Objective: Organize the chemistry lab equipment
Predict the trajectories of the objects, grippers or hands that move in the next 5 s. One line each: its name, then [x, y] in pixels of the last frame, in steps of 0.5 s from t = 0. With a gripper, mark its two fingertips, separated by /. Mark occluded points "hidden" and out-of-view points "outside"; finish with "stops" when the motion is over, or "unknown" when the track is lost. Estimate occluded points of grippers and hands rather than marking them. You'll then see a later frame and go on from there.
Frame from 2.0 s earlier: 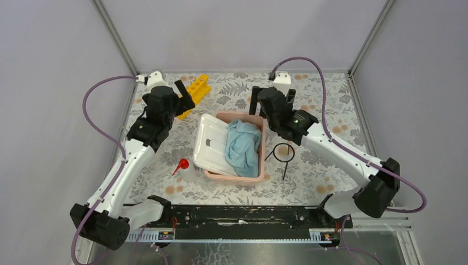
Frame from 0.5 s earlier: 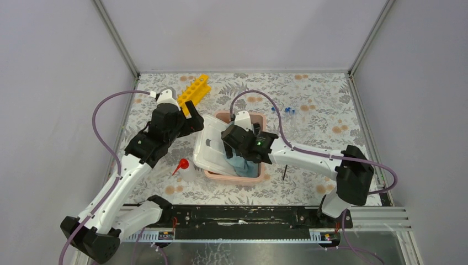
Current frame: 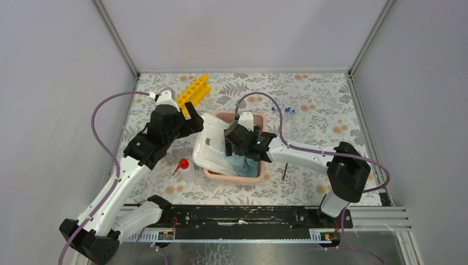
light blue cloth: [243, 148] [244, 149] [242, 139] [240, 129] [237, 77] [247, 48] [248, 68] [249, 75] stops
robot's left gripper: [182, 125]/[202, 120] [183, 125]/[203, 120] [183, 125]/[203, 120] [183, 120]/[203, 115] [184, 117]/[204, 112] [187, 118]/[207, 114] [190, 123]/[210, 120] [191, 129]/[211, 126] [193, 129]/[212, 127] [195, 130]/[215, 129] [200, 130]/[213, 130]
robot's right gripper: [231, 148]/[250, 145] [241, 149]/[244, 149] [242, 140]/[242, 140] [238, 118]/[238, 118] [238, 68]/[238, 68] [255, 36]/[255, 36] [247, 79]/[260, 80] [254, 46]/[270, 48] [263, 71]/[278, 70] [263, 75]/[277, 74] [263, 81]/[278, 79]

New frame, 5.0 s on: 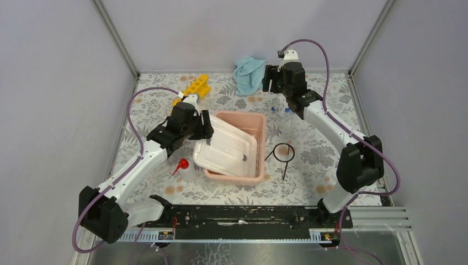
white plastic lid: [225, 147] [225, 145] [225, 140] [224, 123] [218, 102] [211, 91] [207, 88] [204, 86] [201, 83] [196, 77] [184, 66]
black wire tripod stand: [283, 155] [283, 155] [283, 155] [283, 155] [283, 155] [283, 155] [282, 155] [282, 155] [284, 149] [283, 127] [263, 124]
robot's left gripper: [200, 130]/[213, 130] [208, 126]/[211, 126] [209, 121]/[211, 121] [206, 103]/[209, 103] [194, 80]/[196, 80] [177, 70]/[180, 70] [172, 67]/[175, 67] [170, 69]/[173, 69] [168, 68]/[171, 68] [163, 62]/[166, 62] [150, 53]/[154, 53]
robot's right gripper: [263, 81]/[278, 79] [265, 82]/[280, 81] [267, 84]/[282, 83] [275, 94]/[290, 94] [280, 122]/[295, 122] [290, 150]/[303, 152] [288, 155]/[299, 157] [289, 153]/[292, 154] [294, 149]/[294, 149] [297, 121]/[297, 121] [271, 121]/[271, 121]

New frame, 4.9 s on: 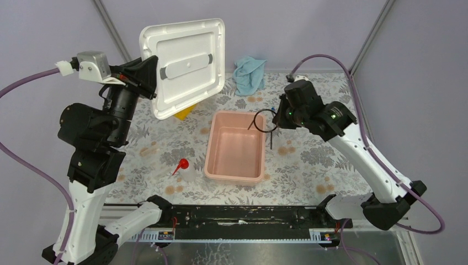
white plastic lid: [184, 67] [183, 64] [183, 64] [184, 65] [187, 66] [189, 67] [186, 64] [180, 60] [159, 54] [151, 54] [149, 57]
black wire tripod stand: [265, 124] [244, 129] [236, 139] [234, 146] [233, 150] [232, 155] stops
robot's left gripper: [151, 54]/[154, 54] [149, 51]/[153, 51] [149, 51]/[153, 51] [152, 52]/[156, 53] [157, 54]/[160, 54] [157, 53]/[161, 53] [158, 52]/[162, 52] [149, 50]/[153, 50] [126, 46]/[129, 45] [119, 47]/[123, 46] [116, 49]/[120, 48]
robot's right gripper: [275, 120]/[275, 120] [253, 124]/[253, 124] [244, 134]/[244, 134] [241, 145]/[241, 145] [238, 150]/[238, 150] [236, 152]/[240, 151] [234, 150]/[242, 148] [225, 139]/[236, 133] [209, 157]/[217, 139] [194, 173]/[197, 154] [184, 174]/[185, 156]

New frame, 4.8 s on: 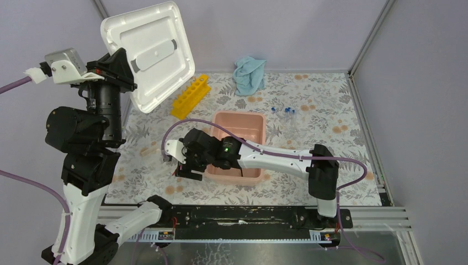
white plastic lid: [150, 56] [147, 57] [145, 58] [145, 59] [148, 61] [150, 62] [146, 62] [141, 59] [142, 59] [146, 60] [148, 62]
wash bottle with red cap: [186, 170] [186, 170] [186, 170] [186, 170] [186, 169] [185, 169] [184, 166] [189, 144] [213, 137] [225, 144] [230, 148]
robot's right gripper: [187, 175]/[188, 156] [183, 177]/[184, 159] [180, 174]/[182, 157] [181, 168]/[182, 152] [180, 167]/[181, 157] [178, 167]/[179, 160] [178, 164]/[179, 157] [181, 140]/[183, 131] [207, 131]/[211, 123] [221, 137]/[226, 129] [225, 143]/[230, 136]

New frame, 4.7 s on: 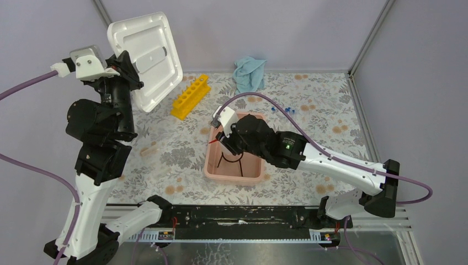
white plastic lid: [147, 61] [149, 62] [151, 64] [153, 65] [155, 67] [157, 68] stops
robot's left gripper: [121, 52]/[125, 51] [125, 53]/[129, 53] [127, 54]/[131, 53] [130, 55]/[134, 54] [132, 56]/[136, 55] [134, 57]/[138, 56] [135, 57]/[139, 57] stops
robot's right gripper: [223, 140]/[228, 132] [226, 143]/[231, 136] [228, 143]/[233, 136] [228, 150]/[233, 144] [229, 152]/[235, 147] stops

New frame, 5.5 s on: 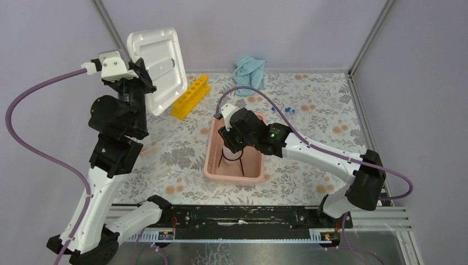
white plastic lid: [159, 70] [159, 70] [160, 70] [162, 70] [164, 70] [166, 71] [167, 71] [168, 71] [169, 71] [168, 71] [157, 66]
wash bottle with red cap: [233, 149] [232, 144] [232, 131] [231, 126] [230, 125] [232, 132] [239, 136] [247, 136] [251, 137] stops
robot's left gripper: [137, 59]/[141, 58] [137, 59]/[141, 58] [139, 59]/[143, 58] [141, 58]/[144, 57] [143, 57]/[147, 56] [146, 58]/[150, 57] [147, 58]/[151, 58] [147, 60]/[151, 59] [148, 60]/[152, 59] [147, 60]/[150, 59] [137, 46]/[140, 45]
robot's right gripper: [226, 144]/[231, 138] [228, 135]/[233, 129] [232, 121]/[239, 115] [235, 116]/[242, 114] [235, 117]/[242, 117] [236, 125]/[243, 125] [240, 129]/[249, 130] [244, 131]/[257, 132] [248, 126]/[262, 126] [249, 123]/[263, 122] [219, 109]/[232, 102]

